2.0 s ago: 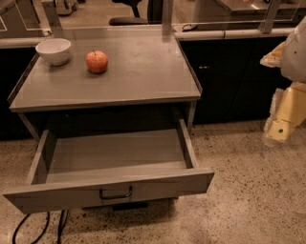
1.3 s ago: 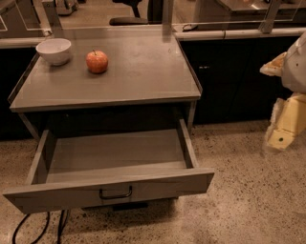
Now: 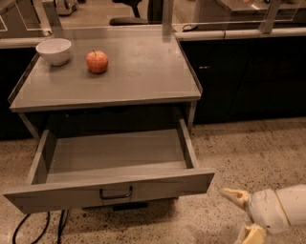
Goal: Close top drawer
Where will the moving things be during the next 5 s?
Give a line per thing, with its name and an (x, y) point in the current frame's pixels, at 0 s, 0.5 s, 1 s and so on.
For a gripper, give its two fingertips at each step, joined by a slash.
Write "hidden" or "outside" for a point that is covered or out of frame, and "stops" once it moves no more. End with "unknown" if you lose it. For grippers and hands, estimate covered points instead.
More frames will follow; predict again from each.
gray top drawer with black handle: (114, 163) (114, 163) (114, 163) (113, 159) (114, 150) (114, 148) stops
robot gripper: (220, 192)/(234, 242) (203, 193)/(224, 242) (199, 188)/(219, 242) (197, 180)/(213, 235) (203, 169)/(211, 220) (202, 160)/(206, 207) (199, 152)/(202, 196) (220, 163)/(221, 212) (233, 170)/(232, 221) (227, 166)/(229, 219) (216, 161)/(225, 215)

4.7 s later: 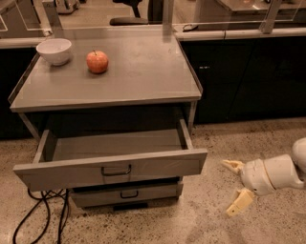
gray top drawer with black handle: (114, 148) (114, 147) (114, 145) (114, 144) (114, 144) (114, 139) (114, 135) (114, 135) (114, 135) (114, 134) (114, 130)
robot gripper: (222, 163)/(227, 216) (213, 161)/(225, 214) (205, 159)/(223, 213) (189, 161)/(210, 210) (188, 161)/(210, 210) (195, 157)/(214, 202) (201, 152)/(219, 194) (195, 160)/(219, 207) (192, 159)/(218, 207) (191, 152)/(216, 195) (195, 140)/(215, 179)

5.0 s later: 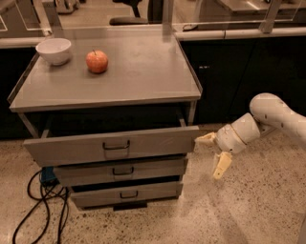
robot gripper: (195, 140)/(215, 179) (192, 132)/(212, 164) (191, 130)/(210, 160) (194, 132)/(213, 164) (205, 138)/(224, 177) (200, 139)/(222, 177) (197, 132)/(219, 168) (195, 124)/(217, 159) (200, 134)/(222, 169) (207, 148)/(229, 183) (207, 147)/(228, 180)

